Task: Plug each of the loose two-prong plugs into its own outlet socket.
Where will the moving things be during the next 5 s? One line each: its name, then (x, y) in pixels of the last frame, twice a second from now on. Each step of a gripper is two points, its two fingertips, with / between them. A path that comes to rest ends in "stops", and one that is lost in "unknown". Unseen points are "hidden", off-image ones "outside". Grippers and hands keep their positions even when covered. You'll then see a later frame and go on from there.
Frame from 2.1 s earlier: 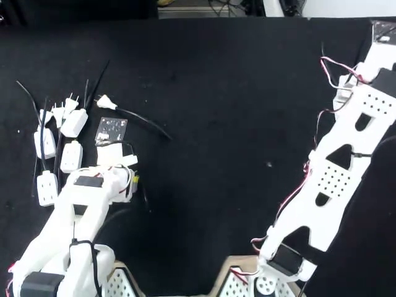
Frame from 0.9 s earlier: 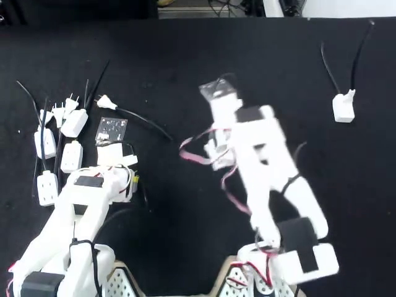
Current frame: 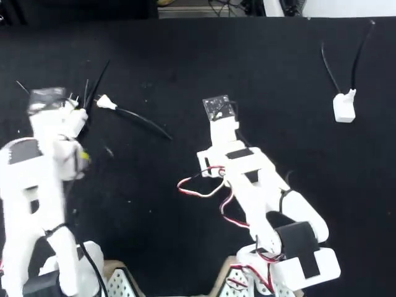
left gripper: (77, 173)/(66, 176) (64, 184)/(47, 189) (55, 193)/(35, 199) (55, 197)/(34, 203) (57, 197)/(36, 202) (59, 198)/(38, 201) (60, 200)/(41, 203) (62, 203)/(44, 206) (47, 192)/(31, 199) (54, 186)/(38, 193) (130, 195)/(112, 191)
right gripper: (220, 169)/(233, 165) (220, 169)/(233, 165) (220, 169)/(233, 165) (220, 169)/(233, 165) (220, 169)/(233, 165) (220, 169)/(233, 165) (220, 169)/(233, 165) (220, 169)/(233, 165) (223, 168)/(236, 165) (231, 167)/(244, 165) (252, 166)/(265, 167)

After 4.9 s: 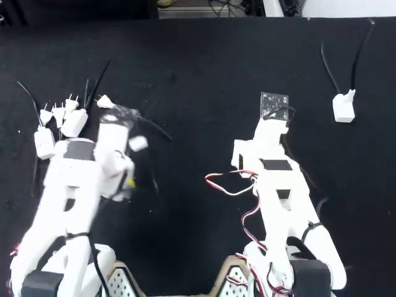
white outlet socket with black cord: hidden (128, 185) (129, 185) (154, 190) (168, 192) (168, 192) (166, 191) (167, 191) (172, 187) (177, 183) (183, 179)
left gripper: (128, 195)/(110, 191) (136, 195)/(118, 189) (116, 195)/(96, 192) (138, 197)/(119, 193) (148, 192)/(131, 186) (158, 163)/(140, 165) (147, 161)/(125, 165) (123, 190)/(96, 191) (132, 187)/(105, 186) (141, 185)/(114, 181) (150, 182)/(123, 176)
right gripper: (252, 166)/(265, 167) (252, 166)/(265, 167) (252, 166)/(265, 167) (252, 165)/(265, 166) (252, 165)/(265, 166) (252, 165)/(265, 166) (252, 165)/(265, 166) (252, 165)/(265, 166) (259, 165)/(272, 167) (266, 165)/(279, 168) (273, 165)/(286, 169)

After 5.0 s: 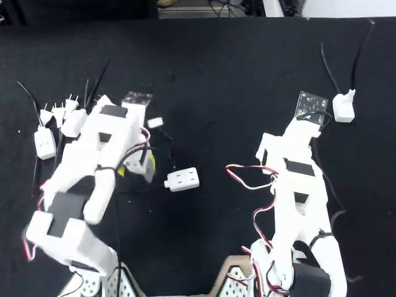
white outlet socket with black cord: (183, 179) (184, 180) (183, 179) (181, 180) (173, 183) (173, 183) (174, 174) (174, 174) hidden hidden hidden
left gripper: (150, 182)/(123, 176) (150, 184)/(125, 178) (134, 170)/(108, 168) (118, 175)/(93, 175) (113, 178)/(91, 180) (104, 175)/(82, 179) (95, 174)/(75, 180) (94, 174)/(74, 180) (92, 174)/(73, 181) stops
right gripper: (273, 165)/(286, 169) (270, 165)/(284, 168) (248, 169)/(262, 168) (204, 188)/(214, 175) (186, 196)/(194, 180) (179, 212)/(189, 195) (179, 191)/(188, 175) (180, 192)/(190, 176) (174, 191)/(185, 175) (167, 186)/(179, 172) (169, 180)/(182, 167)

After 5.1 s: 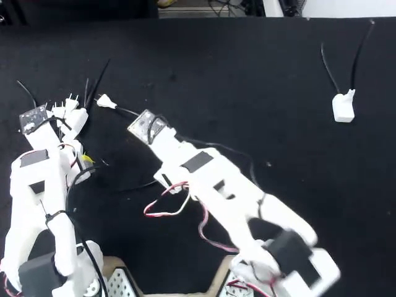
white two-prong plug with black cord: (106, 103) (106, 103) (106, 103) hidden hidden (106, 104) hidden hidden (113, 123) hidden (144, 172)
left gripper: (90, 174)/(71, 181) (84, 154)/(65, 163) (97, 126)/(77, 134) (113, 113)/(93, 123) (123, 103)/(105, 114) (111, 104)/(103, 110) (101, 96)/(92, 103) (107, 102)/(98, 107) (131, 142)/(119, 143) (143, 175)/(129, 174) (102, 171)/(84, 174)
right gripper: (170, 179)/(183, 166) (186, 179)/(196, 163) (186, 178)/(197, 163) (186, 178)/(197, 163) (186, 178)/(197, 163) (186, 178)/(197, 163) (191, 176)/(203, 163) (207, 172)/(221, 164) (220, 170)/(236, 166) (216, 171)/(233, 166) (195, 173)/(211, 166)

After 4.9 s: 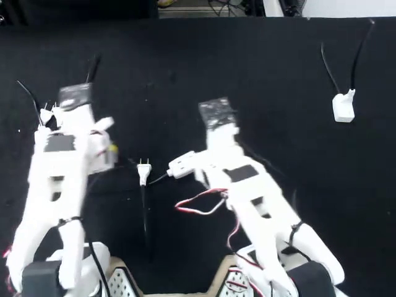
white two-prong plug with black cord: (144, 172) (144, 172) hidden hidden (136, 168) hidden (148, 153) hidden hidden hidden (236, 184)
left gripper: (112, 165)/(93, 166) (90, 182)/(72, 187) (91, 186)/(73, 191) stops
right gripper: (204, 172)/(220, 166) (165, 183)/(181, 174) (143, 187)/(158, 177) (137, 183)/(151, 174) (136, 179)/(148, 171) (133, 183)/(143, 176) (148, 163)/(157, 157) (256, 165)/(260, 155) (256, 196)/(257, 186) (249, 194)/(251, 184) (239, 190)/(241, 180)

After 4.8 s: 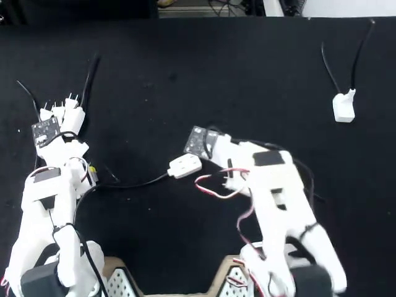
white two-prong plug with black cord: (235, 184) (236, 184) (236, 185) (237, 187) (237, 193) hidden hidden hidden hidden hidden (222, 195)
right gripper: (238, 190)/(241, 180) (239, 189)/(241, 180) (239, 190)/(241, 180) (240, 193)/(241, 183) (240, 198)/(242, 188) (239, 204)/(242, 194) (236, 206)/(239, 197) (233, 206)/(236, 197) (230, 206)/(233, 197) (227, 204)/(231, 195) (223, 202)/(228, 192)

